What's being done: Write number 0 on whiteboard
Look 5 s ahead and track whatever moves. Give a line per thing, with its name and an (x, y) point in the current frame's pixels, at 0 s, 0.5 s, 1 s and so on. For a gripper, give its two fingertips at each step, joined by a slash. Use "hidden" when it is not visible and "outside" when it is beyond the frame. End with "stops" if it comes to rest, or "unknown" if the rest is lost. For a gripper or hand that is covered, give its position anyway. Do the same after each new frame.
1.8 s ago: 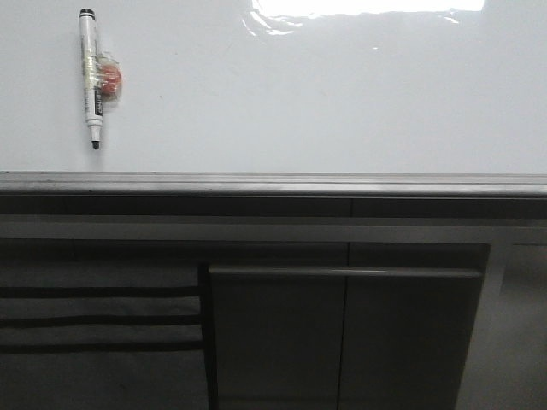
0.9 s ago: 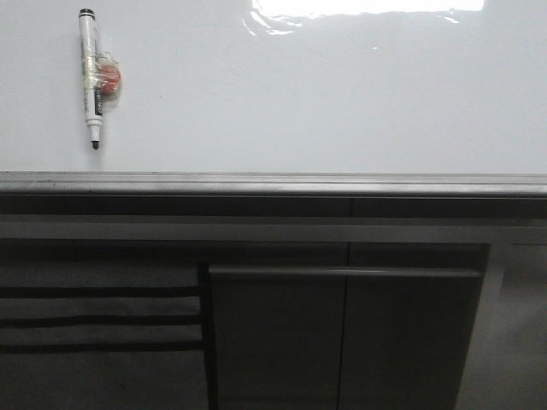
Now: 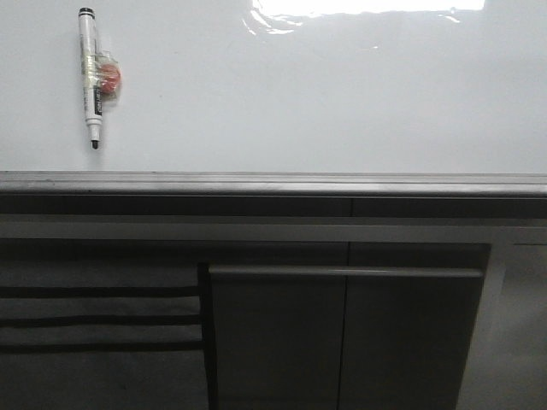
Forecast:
white marker with taped red magnet: (94, 77) (94, 77) (94, 77) (93, 79) (89, 92) (145, 80) (202, 68) (247, 60) (271, 30) (295, 8) (318, 13)
robot's left gripper: outside outside (23, 86)/(66, 82) (83, 100)/(116, 100) (73, 116)/(81, 119) (67, 79)/(69, 86) (189, 96)/(189, 105) (204, 91)/(204, 99) (204, 92)/(203, 101) outside outside
robot's right gripper: outside outside outside outside outside outside outside (273, 29)/(274, 15) (276, 28)/(276, 22) outside outside

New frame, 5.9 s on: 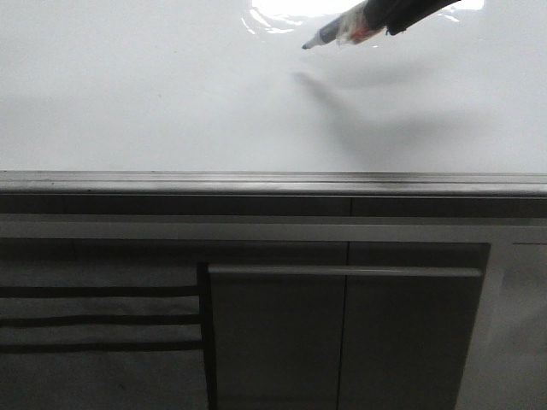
white marker with taped red magnet: (358, 21) (381, 95) (344, 88) hidden (349, 18) (331, 17) (262, 30) (193, 43) (139, 74) (143, 155) (143, 155)
robot's left gripper: outside outside outside outside (256, 44)/(273, 71) (288, 57)/(299, 73) (236, 51)/(242, 55) (126, 81)/(136, 82) (109, 73)/(138, 74) outside outside
robot's right gripper: outside/(377, 3) (386, 68)/(395, 71) (350, 57)/(360, 59) outside outside outside outside outside outside outside outside

